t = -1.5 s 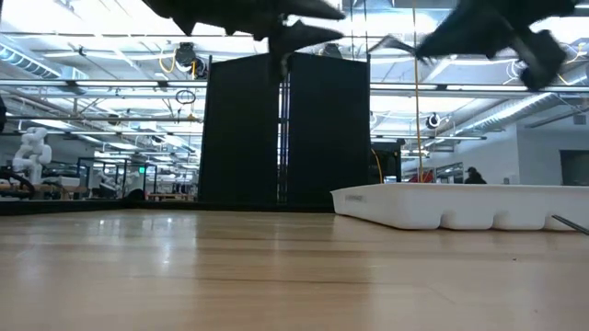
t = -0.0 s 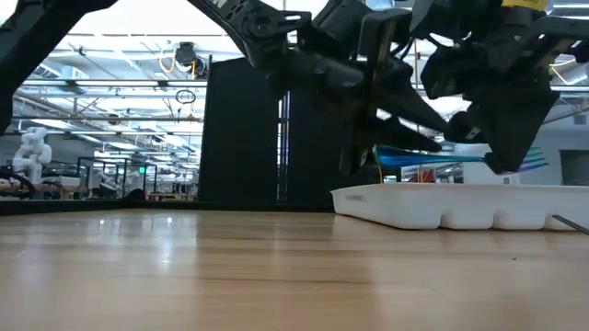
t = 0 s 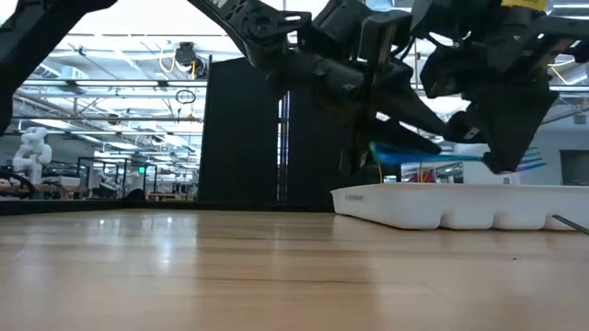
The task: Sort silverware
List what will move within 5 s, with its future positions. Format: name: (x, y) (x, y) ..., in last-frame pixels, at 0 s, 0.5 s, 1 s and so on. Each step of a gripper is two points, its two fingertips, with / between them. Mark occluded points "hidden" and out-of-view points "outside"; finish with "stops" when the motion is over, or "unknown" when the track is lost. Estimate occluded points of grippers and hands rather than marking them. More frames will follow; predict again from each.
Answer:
iridescent fork: (458, 158) (444, 156) (431, 154) (408, 138) (410, 121) (430, 128) (441, 147) (440, 165) (437, 176) stops
robot's left gripper: (440, 148)/(447, 131) (436, 162)/(444, 146) (431, 167)/(432, 166) (422, 168)/(422, 168) (448, 97)/(448, 97) (468, 125)/(468, 125) (465, 139)/(465, 139) (447, 172)/(447, 172) (451, 172)/(456, 165) stops
robot's right gripper: (505, 167)/(505, 167) (477, 159)/(477, 159) (487, 156)/(484, 158) (489, 121)/(478, 127) (492, 66)/(488, 74) (477, 44)/(473, 51) (472, 48)/(469, 55) (459, 43)/(455, 51) (457, 49)/(453, 56) stops

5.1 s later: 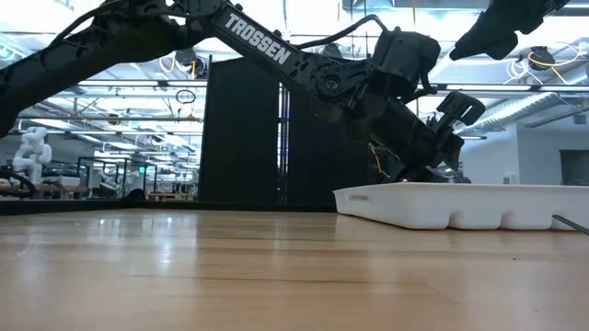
iridescent fork: (437, 181) (438, 182) (439, 182) hidden hidden hidden hidden hidden hidden hidden (467, 175)
robot's left gripper: (450, 174)/(458, 165) (449, 174)/(457, 165) (452, 174)/(459, 165) (456, 143)/(465, 135) (428, 142)/(437, 140) (474, 150)/(486, 148) (357, 102)/(363, 104) (303, 10)/(305, 4) (299, 14)/(300, 9) stops
robot's right gripper: (457, 49)/(454, 56) (459, 48)/(455, 55) (462, 48)/(458, 56) (476, 60)/(472, 69) (464, 45)/(462, 53) (482, 73)/(484, 80) (476, 114)/(482, 121) (464, 142)/(476, 150) (473, 187)/(489, 194) (467, 205)/(483, 211) (454, 178)/(455, 178)

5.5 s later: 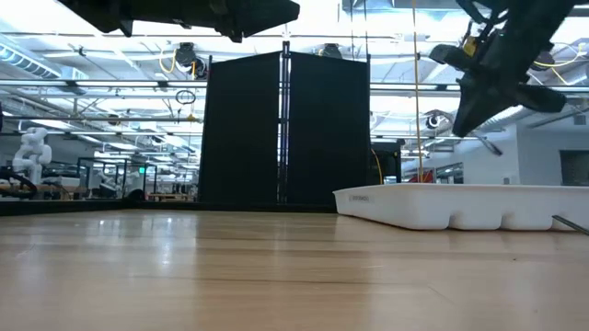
iridescent fork: (467, 131) (459, 150) (422, 110) hidden hidden hidden (372, 2) (371, 3) hidden hidden (340, 34)
robot's left gripper: (300, 13)/(301, 9) (300, 11)/(301, 7) (302, 4)/outside outside outside outside outside outside outside outside (313, 3)/(313, 3)
robot's right gripper: (455, 132)/(455, 132) (441, 159)/(441, 159) (396, 125)/(396, 125) outside outside outside outside outside outside outside (345, 13)/(343, 33)

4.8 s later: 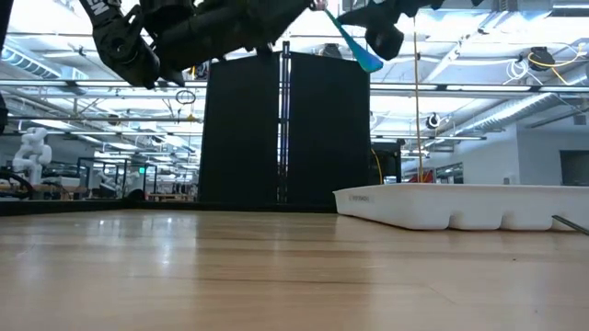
iridescent fork: (342, 31) (340, 33) (340, 32) (341, 30) (341, 32) (343, 37) (357, 56) (419, 123) (456, 172) (457, 187) hidden
robot's left gripper: outside (314, 7)/(314, 7) (316, 3)/(316, 3) (317, 8)/(317, 8) (318, 13)/(318, 13) (317, 12)/(317, 12) (320, 24)/(320, 17) (319, 37)/(316, 19) stops
robot's right gripper: outside/(340, 16) (345, 21)/(346, 38) (358, 17)/(358, 36) (355, 26)/(359, 43) (342, 27)/(345, 45) (327, 37)/(330, 49) (332, 37)/(332, 37) (395, 89)/(395, 89) (442, 178)/(442, 178) (447, 201)/(447, 201) (445, 206)/(449, 208)

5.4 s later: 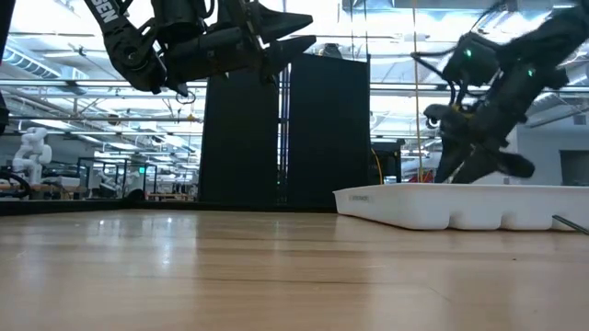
dark table knife: hidden hidden hidden hidden hidden hidden hidden hidden (578, 178) (545, 120) (485, 129)
robot's left gripper: (317, 36)/(314, 18) (315, 22)/(308, 4) outside outside (264, 7)/outside (262, 8)/outside (262, 8)/outside (263, 8)/outside (263, 7)/outside (263, 8)/outside outside
robot's right gripper: (435, 184)/(446, 191) (441, 113)/(449, 124) (580, 34)/(569, 68) outside outside outside outside outside outside (584, 99)/(584, 99) (481, 128)/(481, 128)

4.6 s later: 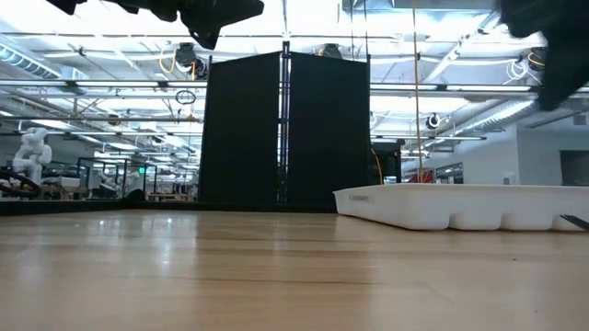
black fork: (583, 224) (583, 224) (583, 224) (583, 224) (583, 224) (583, 224) (583, 224) (583, 224) (583, 224) (581, 225) (551, 178)
dark table knife: (536, 103) (467, 139) (456, 159) (460, 174) (464, 190) hidden hidden hidden hidden hidden hidden
robot's left gripper: (263, 6)/outside outside (262, 10)/outside (262, 10)/outside (260, 15)/outside (259, 20)/(248, 2) (253, 33)/(242, 14) (252, 29)/(241, 9) stops
robot's right gripper: (543, 106)/(543, 106) (467, 136)/(467, 136) (462, 178)/(462, 178) (465, 202)/(465, 202) (461, 204)/(469, 205) (441, 160)/(454, 162) (495, 122)/(508, 131) outside outside outside outside

